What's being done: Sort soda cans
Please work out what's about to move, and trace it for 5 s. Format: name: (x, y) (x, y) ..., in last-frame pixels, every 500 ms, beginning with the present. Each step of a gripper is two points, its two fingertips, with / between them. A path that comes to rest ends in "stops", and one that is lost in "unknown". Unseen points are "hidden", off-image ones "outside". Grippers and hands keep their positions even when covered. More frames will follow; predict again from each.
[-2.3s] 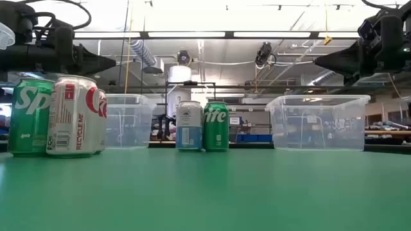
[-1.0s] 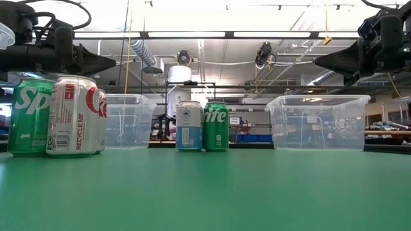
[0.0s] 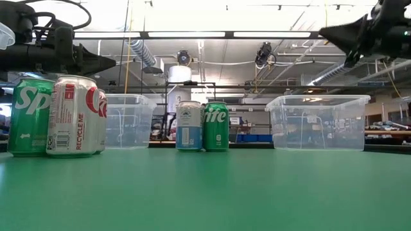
green Sprite can: (216, 126) (216, 126) (216, 126) (216, 126) (216, 126) (216, 126) (216, 126) (215, 126) (227, 92) (268, 83) (315, 83)
robot's right gripper: (319, 32)/(319, 32) (302, 28)/(302, 29) (257, 23)/(258, 26) (237, 44)/(240, 49) (220, 70)/(230, 78) (213, 95)/(228, 101) (207, 111)/(223, 116) (207, 113)/(219, 116) (218, 77)/(230, 84) (273, 42)/(287, 46) (310, 70)/(328, 70)

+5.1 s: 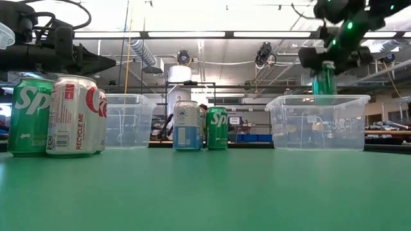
green Sprite can: (324, 83) (327, 105) (315, 110) (291, 111) (294, 107) (297, 103) (304, 114) (310, 127) (311, 136) stops
clear plastic bin: (317, 123) (317, 123) (317, 123) (320, 121) (308, 121) (297, 120) stops
robot's right gripper: (313, 77)/(332, 76) (315, 97)/(335, 96) (304, 101)/(323, 102) (281, 99)/(298, 104) (262, 72)/(278, 77) (286, 96)/(303, 96) (294, 107)/(311, 107) (293, 108)/(312, 108) (293, 108)/(304, 108) (284, 100)/(291, 101) (297, 95)/(298, 95)

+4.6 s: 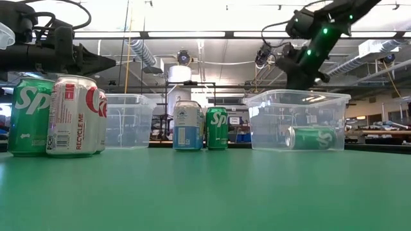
green Sprite can: (311, 138) (311, 138) (312, 138) (312, 138) (312, 138) (310, 138) (311, 138) (310, 138) (310, 138) (297, 138) (298, 138)
robot's right gripper: (285, 96)/(290, 97) (301, 98)/(302, 98) (303, 120)/(303, 120) (301, 112)/(301, 112) (315, 120)/(314, 120) (303, 119)/(303, 119) (296, 105)/(297, 105) (309, 116)/(309, 116) (311, 123)/(311, 123) (294, 123)/(294, 124) (284, 105)/(285, 106)

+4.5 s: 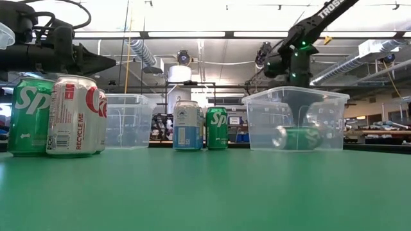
green Sprite can: (297, 138) (298, 138) (298, 138) (298, 138) (299, 138) (299, 138) (296, 138) (286, 138) (288, 138) (308, 137) (316, 137)
clear plastic bin: (296, 119) (296, 119) (296, 119) (296, 119) (296, 119) (296, 119) (295, 119) (294, 120) (299, 118) (307, 117) (309, 116)
robot's left gripper: (116, 64)/(116, 64) (116, 65)/(116, 64) (116, 65)/(116, 65) (116, 65)/(116, 65) (116, 65)/(116, 65) (115, 73)/(115, 73) stops
robot's right gripper: (294, 123)/(294, 124) (284, 105)/(285, 106) (297, 114)/(295, 117) (300, 124)/(299, 124) (287, 115)/(287, 116) (302, 122)/(297, 124) (293, 118)/(292, 119) (290, 113)/(291, 114) (304, 101)/(304, 102) (321, 86)/(321, 87) (298, 106)/(298, 106)

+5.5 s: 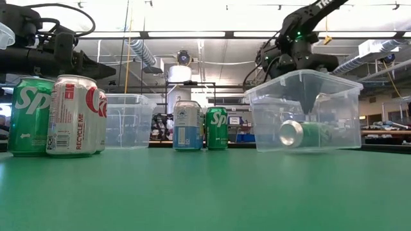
green Sprite can: (306, 135) (287, 137) (291, 137) (299, 137) (311, 137) (318, 137) (313, 137) (308, 137) (306, 137) (305, 137) (302, 137)
robot's right gripper: (308, 113)/(308, 113) (310, 113)/(306, 116) (304, 114)/(305, 114) (314, 126)/(314, 126) (327, 131)/(327, 131) (322, 129)/(322, 129) (300, 110)/(300, 110) (312, 119)/(312, 119) (315, 126)/(315, 126) (302, 118)/(302, 118) (310, 127)/(310, 127)

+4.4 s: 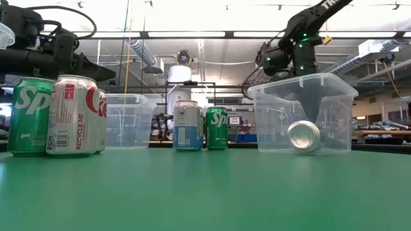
green Sprite can: (306, 137) (303, 137) (300, 137) (297, 137) (298, 137) (295, 137) (288, 137) (284, 137) (273, 137) (264, 137) (266, 137)
clear plastic bin: (304, 115) (304, 115) (304, 115) (304, 115) (304, 115) (302, 115) (297, 115) (294, 116) (285, 116) (277, 116) (278, 116)
robot's left gripper: (115, 76)/(115, 76) (115, 76)/(115, 76) (115, 76)/(115, 76) (115, 76)/(115, 76) (115, 76)/(115, 76) (115, 76)/(115, 76) (115, 76)/(115, 76) (115, 76)/(115, 76) (115, 76)/(115, 76) (115, 76)/(115, 76) (115, 60)/(115, 60)
robot's right gripper: (310, 122)/(310, 122) (308, 126)/(308, 126) (310, 129)/(310, 129) (327, 126)/(327, 126) (328, 125)/(328, 125) (334, 131)/(334, 131) (312, 126)/(312, 126) (318, 126)/(318, 126) (302, 130)/(302, 130) (282, 117)/(282, 117) (293, 118)/(293, 118)

